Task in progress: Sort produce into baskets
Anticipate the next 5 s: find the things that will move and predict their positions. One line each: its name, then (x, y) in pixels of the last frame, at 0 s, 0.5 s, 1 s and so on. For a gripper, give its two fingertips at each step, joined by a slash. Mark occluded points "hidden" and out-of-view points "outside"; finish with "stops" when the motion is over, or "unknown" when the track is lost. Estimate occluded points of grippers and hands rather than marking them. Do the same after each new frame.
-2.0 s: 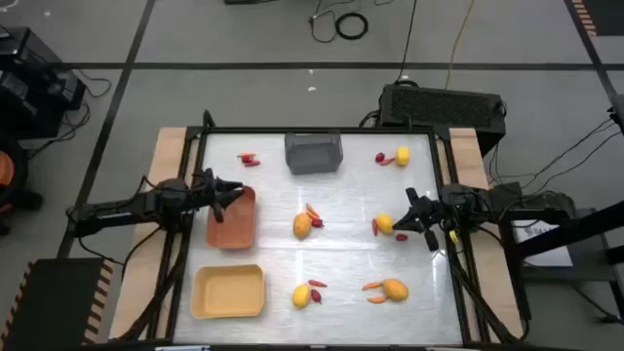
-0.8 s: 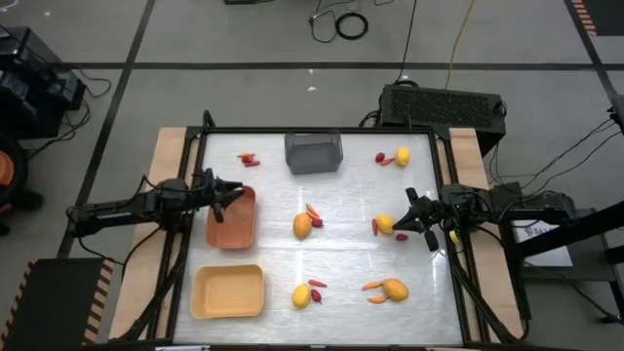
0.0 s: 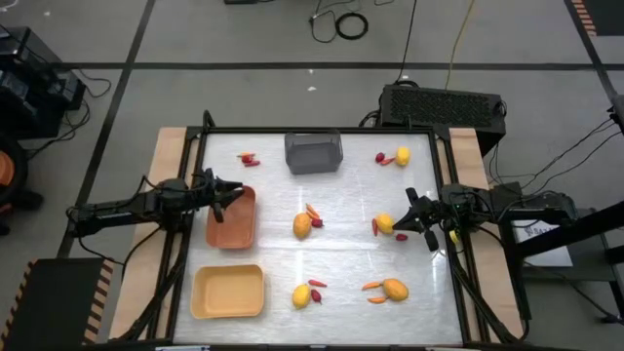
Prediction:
robot's left gripper: (243, 185)/(245, 191) (243, 185)/(245, 191) (243, 185)/(245, 191) (243, 185)/(245, 191) (245, 192)/(244, 198) (268, 173)/(270, 180) (300, 180)/(303, 187) (309, 205)/(314, 211) (295, 206)/(305, 217) (292, 214)/(308, 228) (294, 218)/(310, 233)
robot's right gripper: (392, 229)/(392, 229) (392, 229)/(392, 229) (391, 228)/(391, 228) (386, 201)/(386, 201) (377, 194)/(377, 194) (352, 198)/(352, 198) (349, 201)/(349, 201) (348, 207)/(348, 207) (343, 211)/(343, 211) stops

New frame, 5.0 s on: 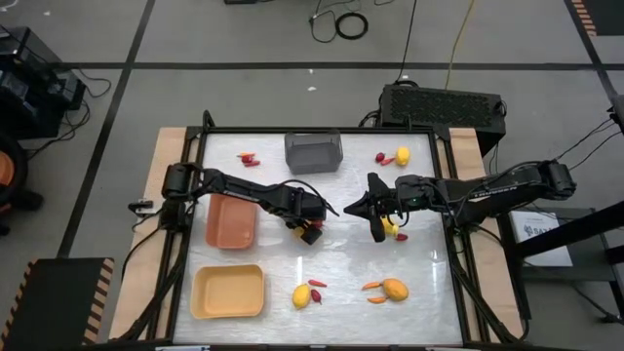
orange mango: (302, 225) (299, 224) (266, 208) (246, 203) (236, 204) (228, 205) (229, 204) (229, 204) hidden (229, 204) (229, 204)
robot's left gripper: (294, 218)/(310, 233) (293, 218)/(304, 229) (266, 196)/(279, 209) (226, 192)/(242, 201) (218, 197)/(235, 203) (217, 196)/(236, 204) (260, 204)/(272, 216) (285, 201)/(291, 218) (296, 213)/(294, 235) (316, 229)/(317, 251) (353, 253)/(357, 280)
robot's right gripper: (343, 211)/(343, 211) (343, 211)/(343, 211) (343, 202)/(343, 202) (342, 201)/(342, 201) (341, 198)/(341, 198) (341, 198)/(341, 198) (341, 198)/(341, 198) (341, 199)/(341, 199) (346, 233)/(346, 233) (358, 261)/(358, 261) (395, 314)/(395, 314)

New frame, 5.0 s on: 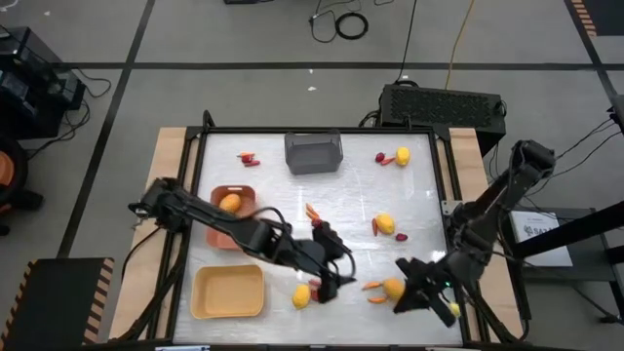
orange mango: (395, 290) (395, 290) (395, 290) (395, 290) (389, 285) (382, 280) (378, 277) (377, 276) (378, 270) (363, 246) (326, 209)
robot's left gripper: (353, 253)/(357, 280) (385, 259)/(383, 286) (391, 262)/(384, 286) (389, 267)/(381, 289) (388, 268)/(380, 290) (387, 267)/(379, 289) (383, 263)/(378, 285) (382, 265)/(378, 283) (382, 263)/(379, 279) (377, 235)/(375, 252) (326, 198)/(325, 216)
robot's right gripper: (395, 314)/(395, 314) (421, 316)/(421, 316) (417, 310)/(417, 310) (409, 303)/(409, 303) (400, 295)/(400, 295) (391, 286)/(391, 286) (387, 282)/(387, 282) (386, 283)/(386, 283) (389, 288)/(389, 288) (389, 287)/(389, 287) (379, 274)/(379, 274)

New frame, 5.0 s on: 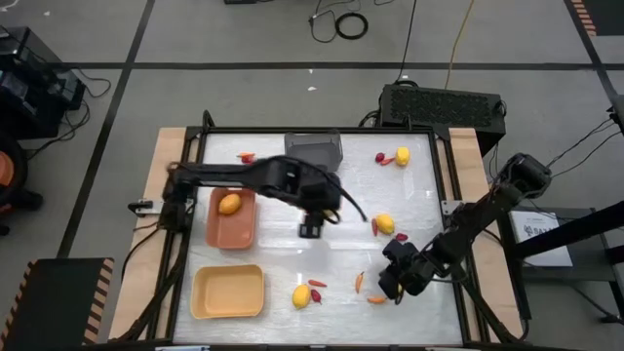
orange mango: (326, 209) (276, 192) (254, 196) (238, 207) (238, 210) stops
robot's left gripper: (326, 198)/(325, 216) (275, 180)/(276, 198) (221, 181)/(233, 193) (235, 203)/(247, 211) (233, 204)/(245, 213) (234, 198)/(251, 208) (258, 195)/(274, 205) (294, 209)/(304, 223) (306, 227)/(315, 240) stops
robot's right gripper: (379, 274)/(379, 274) (356, 259)/(356, 259) (356, 266)/(356, 266) (359, 271)/(359, 271) (347, 260)/(347, 260) (342, 255)/(342, 255) (344, 262)/(344, 262) (354, 240)/(354, 240) (381, 180)/(381, 180) (391, 149)/(397, 147) (394, 152)/(411, 147)

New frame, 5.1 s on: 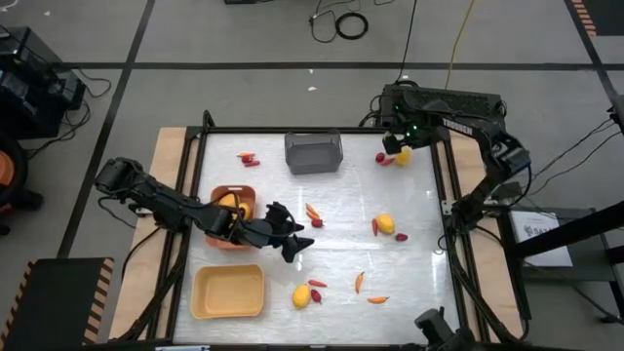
yellow lemon: (403, 156) (403, 156) (403, 156) (401, 152) (363, 157) (310, 187) (264, 215) (241, 227) (234, 234) stops
robot's left gripper: (305, 228)/(314, 241) (303, 226)/(313, 239) (303, 226)/(313, 239) (302, 232)/(311, 246) (284, 227)/(293, 243) (251, 188)/(263, 203) (235, 177)/(247, 191) (235, 180)/(247, 195) stops
robot's right gripper: (395, 154)/(413, 149) (395, 156)/(412, 152) (398, 159)/(412, 157) (398, 156)/(408, 154) (362, 156)/(372, 155) (302, 194)/(308, 188) (257, 223)/(261, 215) (228, 234)/(232, 225) (231, 246)/(235, 234) (233, 236)/(238, 226) (249, 231)/(254, 219)

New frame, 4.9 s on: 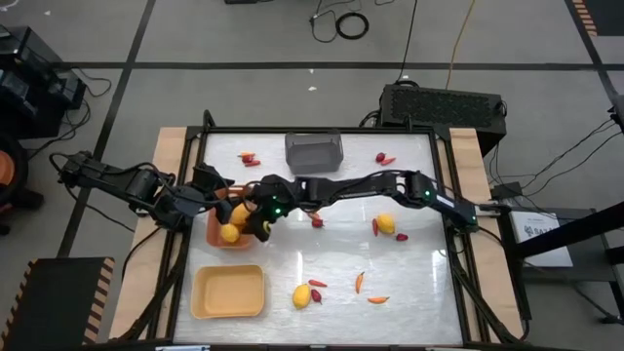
yellow lemon: (384, 223) hidden hidden hidden hidden hidden (385, 223) (387, 223) (372, 217) (336, 204) (304, 199)
robot's left gripper: (235, 182)/(247, 197) (238, 185)/(250, 200) (267, 202)/(279, 217) (306, 222)/(315, 238) (320, 222)/(328, 239) (322, 227)/(331, 243) (317, 234)/(328, 248) (316, 235)/(327, 250) (313, 236)/(323, 252) (290, 198)/(300, 216) (233, 167)/(247, 186)
robot's right gripper: (241, 231)/(246, 220) (278, 215)/(285, 200) (335, 208)/(344, 192) (367, 244)/(374, 227) (385, 225)/(399, 214) (383, 225)/(395, 215) (382, 224)/(393, 212) (384, 225)/(394, 213) (384, 224)/(393, 214) (336, 213)/(344, 204) (293, 206)/(299, 198)

